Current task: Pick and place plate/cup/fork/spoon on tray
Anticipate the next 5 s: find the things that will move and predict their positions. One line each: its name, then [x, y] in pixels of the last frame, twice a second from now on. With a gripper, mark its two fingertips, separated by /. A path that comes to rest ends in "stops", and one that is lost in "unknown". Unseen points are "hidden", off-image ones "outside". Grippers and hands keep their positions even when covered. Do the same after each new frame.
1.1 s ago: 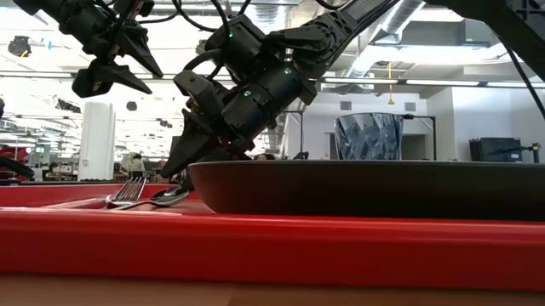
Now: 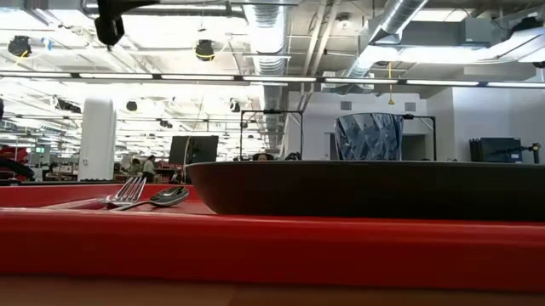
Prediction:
robot's left gripper: [161, 2]/outside outside outside [140, 49]/[133, 30] [144, 71]/[138, 54] [148, 78]/[143, 64] [150, 84]/[146, 69] stops
robot's right gripper: outside outside outside [433, 5]/[419, 29] outside/[433, 18] [435, 42]/[423, 60] [433, 61]/[423, 79] [434, 74]/[424, 90] stops

